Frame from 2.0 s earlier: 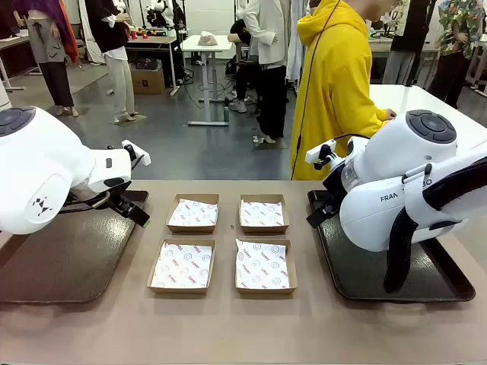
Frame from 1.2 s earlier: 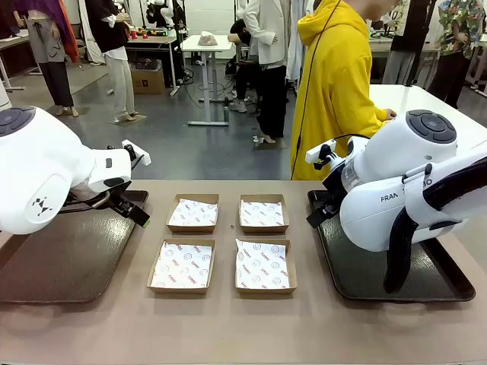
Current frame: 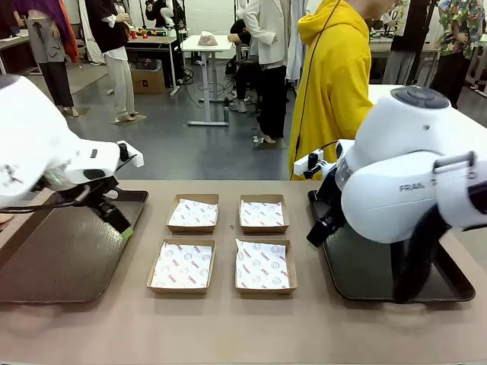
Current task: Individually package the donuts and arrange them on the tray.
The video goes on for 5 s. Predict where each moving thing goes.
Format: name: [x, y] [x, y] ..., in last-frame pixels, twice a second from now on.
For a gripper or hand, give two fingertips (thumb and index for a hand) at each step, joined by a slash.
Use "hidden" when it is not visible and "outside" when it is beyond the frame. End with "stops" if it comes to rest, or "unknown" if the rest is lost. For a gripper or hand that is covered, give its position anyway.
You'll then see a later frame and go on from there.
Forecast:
chocolate donut with sprinkles: hidden hidden hidden [344, 131] [289, 126] [251, 128] [220, 133] [213, 145] [204, 152] [197, 157] [195, 156]
dark donut with white drizzle: hidden hidden hidden [367, 126] [316, 126] [280, 131] [251, 137] [249, 149] [244, 154] [239, 157] [237, 156]
red glazed donut: hidden hidden [358, 124] [328, 121] [281, 117] [253, 119] [229, 122] [222, 131] [210, 136] [202, 139] [199, 139]
yellow glazed donut: hidden hidden [371, 118] [350, 118] [307, 116] [280, 121] [259, 126] [256, 134] [247, 137] [240, 139] [237, 139]
small black serving tray: hidden hidden hidden [349, 130] [301, 127] [266, 130] [238, 135] [234, 147] [226, 152] [220, 155] [218, 154]
hand on the left: outside outside [357, 136]/[353, 142] [319, 132]/[314, 137] [264, 123]/[259, 128] [231, 122]/[225, 127] [202, 124]/[195, 128] [192, 135]/[184, 139] [177, 142]/[168, 146] [168, 147]/[160, 151] [166, 147]/[157, 152]
hand on the right: outside outside outside outside [336, 125]/[343, 128] [306, 133]/[313, 136] [282, 140]/[290, 144] [281, 147]/[292, 153] [277, 149]/[289, 156] [273, 150]/[284, 156] [270, 150]/[282, 155]
robot's left gripper: [129, 234]/[108, 214] [83, 247]/[66, 225] [88, 250]/[71, 227] [86, 220]/[84, 220] [15, 163]/[51, 199] [14, 176]/[39, 213] [25, 197]/[35, 233] stops
robot's right gripper: [337, 223]/[312, 244] [368, 230]/[340, 255] [361, 231]/[333, 254] [348, 185]/[330, 179] [388, 149]/[409, 119] [409, 217]/[420, 186] [412, 229]/[419, 197] stops

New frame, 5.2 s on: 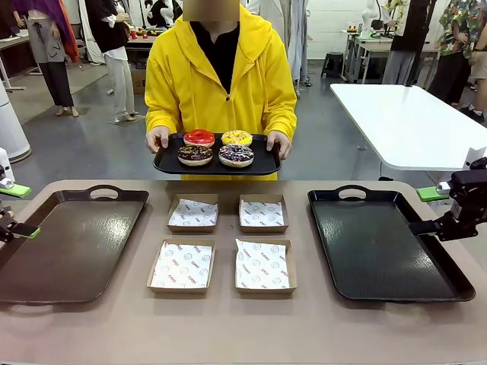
chocolate donut with sprinkles: [195, 155] [207, 151] [220, 146] [225, 143] [222, 142] stops
dark donut with white drizzle: [236, 156] [246, 151] [258, 146] [262, 143] [259, 143] [258, 142] stops
red glazed donut: [199, 138] [209, 136] [222, 133] [227, 130] [225, 128] stops
yellow glazed donut: [237, 138] [246, 135] [257, 132] [262, 130] [259, 129] stops
small black serving tray: [218, 154] [228, 150] [241, 146] [245, 143] [242, 142] stops
hand on the left: [165, 147]/[157, 151] [177, 144]/[169, 149] [191, 140]/[184, 146] [197, 138]/[190, 143] [195, 139]/[188, 144] stops
hand on the right: [269, 150]/[281, 155] [277, 146]/[288, 150] [289, 142]/[299, 147] [291, 140]/[302, 145] [288, 139]/[298, 143] [286, 139]/[297, 143] [285, 138]/[296, 142] [285, 138]/[295, 142] [284, 138]/[295, 142] [286, 137]/[295, 141] [290, 136]/[296, 141]
robot's left gripper: [26, 198]/[35, 234] [43, 193]/[46, 228] [113, 184]/[89, 209] [158, 232]/[123, 236] [175, 253]/[140, 252] [176, 254]/[141, 254] [176, 254]/[141, 254] [175, 260]/[139, 256] [164, 263]/[152, 262] [159, 265]/[156, 264] [159, 262]/[159, 262]

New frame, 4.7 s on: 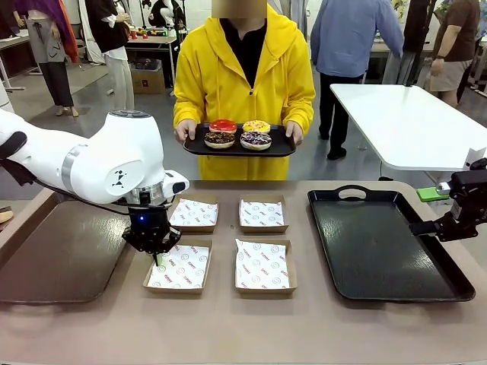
paper-lined cardboard box: [178, 266] [180, 262] [180, 209] [181, 186] [182, 176] [182, 176] [182, 178] [183, 179] [183, 179] [181, 178] [163, 179]
chocolate donut with sprinkles: [219, 140] [221, 138] [218, 135] [219, 133] [222, 133] [216, 136] [200, 155] [187, 178] [188, 179] [186, 178] [169, 180]
red glazed donut: [222, 127] [224, 126] [222, 123] [223, 122] [225, 122] [226, 123] [227, 124] [226, 127] [221, 129] [213, 130] [213, 130]
hand on the left: [193, 138]/[185, 142] [193, 138]/[186, 141] [193, 132]/[186, 136] [215, 120]/[207, 127] [231, 124]/[222, 132] [231, 133]/[221, 135] [217, 152]/[206, 154] [208, 157]/[199, 163] [198, 139]/[191, 143] [180, 138]/[174, 142] [179, 138]/[173, 143]
hand on the right: [288, 136]/[295, 141] [291, 135]/[297, 141] [287, 135]/[296, 138] [287, 134]/[297, 137] [289, 134]/[298, 137] [290, 134]/[299, 137] [292, 134]/[300, 137] [292, 133]/[301, 136] [286, 137]/[295, 140] [278, 141]/[288, 144] [279, 141]/[288, 144]
robot's left gripper: [159, 264]/[157, 264] [159, 256]/[159, 256] [156, 197]/[156, 197] [158, 169]/[157, 169] [160, 171]/[160, 171] [160, 169]/[160, 169] [160, 169]/[160, 169] [160, 170]/[159, 170] [160, 170]/[159, 170] [160, 170]/[159, 170] [136, 165]/[136, 165]
robot's right gripper: [412, 230]/[419, 197] [412, 230]/[419, 197] [412, 230]/[419, 197] [412, 230]/[419, 197] [412, 230]/[419, 197] [412, 230]/[419, 197] [412, 230]/[419, 197] [412, 230]/[419, 197] [412, 230]/[419, 197] [412, 230]/[419, 197] [392, 221]/[383, 193]

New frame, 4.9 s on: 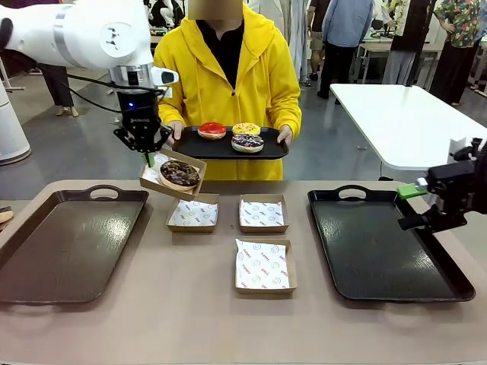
paper-lined cardboard box: [173, 175] [124, 197] [89, 214] [81, 220] [83, 221] [82, 234] [76, 249] [72, 255] [72, 258] [73, 260] [77, 258]
chocolate donut with sprinkles: [179, 176] [132, 198] [99, 215] [92, 221] [93, 222] [92, 235] [86, 249] [83, 255] [83, 258] stops
dark donut with white drizzle: [247, 143] [254, 141] [261, 139] [265, 137] [267, 136] [267, 137] stops
red glazed donut: [212, 131] [219, 129] [226, 127] [231, 125] [233, 124] stops
yellow glazed donut: [246, 130] [253, 129] [260, 127] [264, 125] [266, 125] [266, 125] stops
small black serving tray: [231, 143] [238, 141] [244, 139] [249, 137] [251, 136] [251, 137] stops
hand on the left: [177, 138]/[171, 144] [185, 136]/[179, 142] [192, 134]/[187, 139] [197, 131]/[191, 137] [199, 130]/[194, 136] [199, 131]/[194, 137] [199, 132]/[194, 138] stops
hand on the right: [278, 141]/[287, 144] [285, 140]/[294, 143] [291, 139]/[301, 141] [295, 137]/[305, 140] [296, 136]/[306, 139] outside outside outside outside outside outside
robot's left gripper: [147, 165]/[146, 165] [89, 183]/[89, 183] [60, 209]/[59, 209] [57, 212]/[56, 212] [57, 212]/[57, 212] [58, 224]/[57, 224] [54, 239]/[53, 239] [47, 244]/[46, 244] [49, 249]/[48, 249] [51, 250]/[51, 250] [54, 249]/[54, 249]
robot's right gripper: [399, 224]/[395, 194] [353, 210]/[327, 188] [321, 220]/[290, 207] [320, 221]/[288, 209] [320, 221]/[288, 208] [312, 232]/[275, 228] [310, 253]/[271, 251] [307, 264]/[268, 262] [308, 263]/[270, 260] [309, 266]/[271, 263] [310, 268]/[272, 264]

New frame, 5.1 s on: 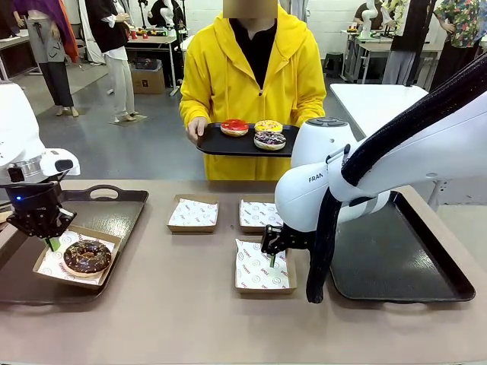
paper-lined cardboard box: [265, 266] [265, 266] [265, 266] [266, 266] [266, 252] [266, 221] [266, 179] [266, 156] [268, 157] [269, 159] [269, 161]
dark donut with white drizzle: [269, 140] [269, 140] [268, 140] [267, 140] [266, 140] [264, 139] [263, 138] [262, 138] [256, 131] [256, 136] [263, 157]
hand on the left: [201, 135]/[196, 141] [199, 135]/[195, 141] [199, 135]/[194, 141] [198, 136]/[193, 141] [195, 133]/[190, 141] [216, 130]/[211, 140] [252, 130]/[247, 138] [275, 132]/[268, 138] [270, 125]/[261, 130] [262, 122]/[253, 128] [249, 126]/[241, 134]
robot's left gripper: [54, 249]/[54, 249] [66, 247]/[42, 247] [71, 246]/[37, 245] [73, 245]/[34, 244] [85, 229]/[48, 236] [63, 177]/[43, 206] [7, 175]/[1, 213] outside stops
robot's right gripper: [310, 268]/[273, 264] [298, 272]/[284, 270] [293, 272]/[289, 271] [291, 271]/[290, 271] [290, 261]/[290, 261] [302, 216]/[302, 216] [302, 161]/[302, 160] [293, 159]/[292, 158] stops

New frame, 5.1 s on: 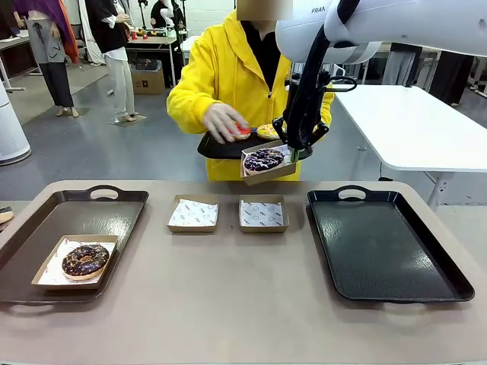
paper-lined cardboard box: [269, 162] [269, 162] [269, 162] [269, 162] [318, 157] [354, 188] [368, 207] [369, 216] [369, 222] stops
dark donut with white drizzle: [264, 161] [264, 161] [264, 161] [264, 161] [310, 157] [346, 191] [361, 210] [362, 220] [362, 226] stops
red glazed donut: [237, 132] [237, 132] [218, 131] [212, 134] [214, 132] [226, 129] [230, 127] stops
yellow glazed donut: [270, 132] [271, 132] [253, 132] [247, 133] [249, 132] [260, 129] [265, 128] stops
small black serving tray: [255, 144] [256, 144] [237, 143] [230, 145] [231, 143] [244, 141] [248, 139] stops
hand on the left: [246, 126]/[239, 135] [205, 137]/[200, 142] [186, 137]/[180, 141] [179, 141]/[174, 145] [181, 138]/[175, 142] [193, 135]/[187, 139] [197, 133]/[192, 138] stops
hand on the right: outside outside outside [279, 141]/[288, 144] [281, 140]/[291, 143] [292, 140]/[302, 143] stops
robot's left gripper: outside outside outside outside [28, 138]/[17, 174] [104, 134]/[80, 160] [143, 158]/[112, 173] [161, 180]/[129, 187] [179, 200]/[147, 200] [183, 205]/[153, 201] [182, 205]/[152, 201]
robot's right gripper: [295, 160]/[294, 160] [295, 160]/[294, 160] [295, 160]/[294, 160] [295, 159]/[295, 159] [344, 156]/[343, 156] [392, 187]/[391, 187] [397, 219]/[396, 219] stops

